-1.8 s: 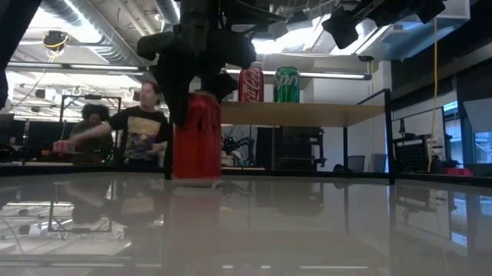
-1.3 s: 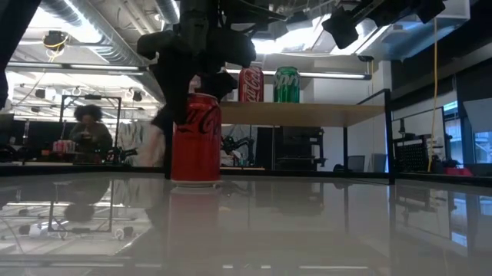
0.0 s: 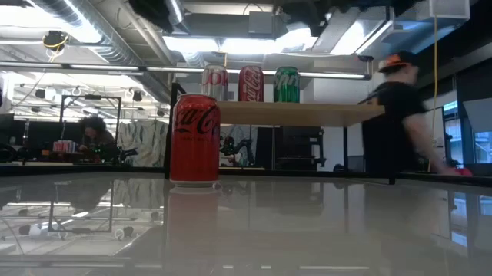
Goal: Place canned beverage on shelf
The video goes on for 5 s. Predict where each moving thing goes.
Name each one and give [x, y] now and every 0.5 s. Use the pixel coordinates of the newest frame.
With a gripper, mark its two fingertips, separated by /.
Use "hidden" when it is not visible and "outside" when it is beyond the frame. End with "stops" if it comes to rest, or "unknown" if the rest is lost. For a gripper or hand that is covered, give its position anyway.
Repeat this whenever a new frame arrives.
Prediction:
red Coca-Cola Zero can: [195, 140] [195, 140] [195, 140] [195, 140] [195, 140] [195, 140] [201, 137] [207, 135] [228, 88] [277, 32] [308, 37]
robot's left gripper: [173, 32]/[169, 17] [165, 51]/[162, 40] [155, 59]/[152, 45] [150, 70]/[146, 57] stops
robot's right gripper: outside/[281, 10] outside/[232, 24] [200, 39]/[201, 67] [191, 88]/[195, 106] [190, 103]/[195, 118] [188, 110]/[195, 121] [190, 112]/[195, 120] [193, 105]/[196, 117] [222, 50]/[219, 72] outside/[269, 9] [305, 3]/[302, 20]

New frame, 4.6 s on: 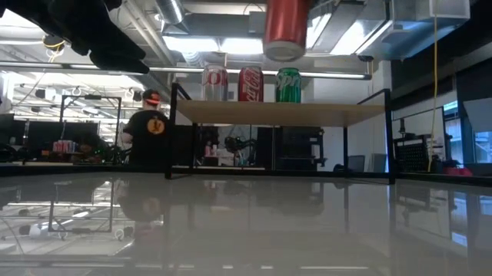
red Coca-Cola Zero can: [288, 21] [314, 41] [322, 57] [329, 71] [328, 81] [326, 87] stops
robot's right gripper: outside/[279, 6] [308, 13]/[306, 28] [320, 44]/[320, 53] [323, 52]/[320, 60] [324, 70]/[321, 76] [322, 74]/[318, 79] [320, 77]/[316, 83] [321, 81]/[318, 85] stops

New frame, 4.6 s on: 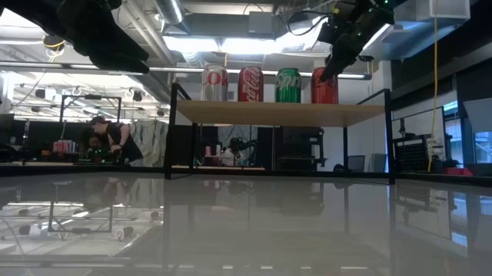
robot's right gripper: [320, 81]/[318, 85] [321, 82]/[318, 86] [321, 82]/[318, 86] [321, 82]/[319, 86] [321, 82]/[318, 86] [321, 82]/[318, 85] [321, 82]/[318, 85] [323, 74]/[320, 79] [329, 34]/[326, 46] outside outside

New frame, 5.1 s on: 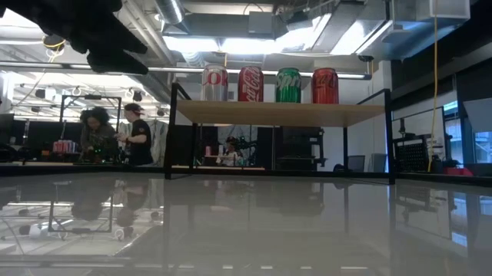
robot's left gripper: [149, 71]/[148, 53] [162, 45]/[164, 10] [154, 19]/outside [28, 14]/outside outside outside outside outside outside outside outside
robot's right gripper: outside outside outside outside/[334, 26] outside/[340, 26] stops

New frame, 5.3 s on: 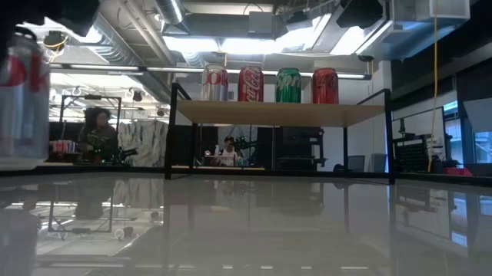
silver Diet Coke can: [13, 103] [73, 48] [113, 29] [141, 18] [165, 14] [209, 5] [216, 16] [207, 35] [205, 58] [201, 68] [201, 69]
robot's left gripper: outside [66, 58]/[59, 25] [125, 25]/outside [127, 24]/outside [155, 22]/outside [198, 4]/outside [204, 19]/outside [198, 36]/[204, 22] [198, 57]/[202, 48] [193, 69]/[195, 61] [192, 69]/[194, 61]
robot's right gripper: outside/[339, 26] outside/[339, 26] outside/[339, 26] outside/[339, 26] outside/[339, 26] outside/[339, 26] outside/[315, 25] outside/[293, 21] [293, 22]/[284, 45] [292, 27]/[283, 49] [292, 26]/[283, 48]

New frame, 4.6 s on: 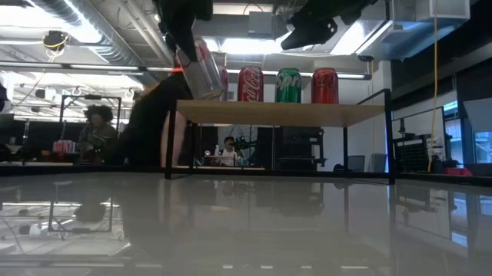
silver Diet Coke can: [201, 69] [201, 69] [201, 69] [197, 69] [200, 69] [200, 69] [204, 72] [207, 72] [203, 75] [210, 84] [228, 89]
robot's left gripper: [193, 69]/[194, 61] [192, 69]/[194, 61] [192, 69]/[194, 61] [189, 70]/[190, 62] [193, 69]/[194, 61] [192, 70]/[194, 62] [195, 75]/[196, 69] stops

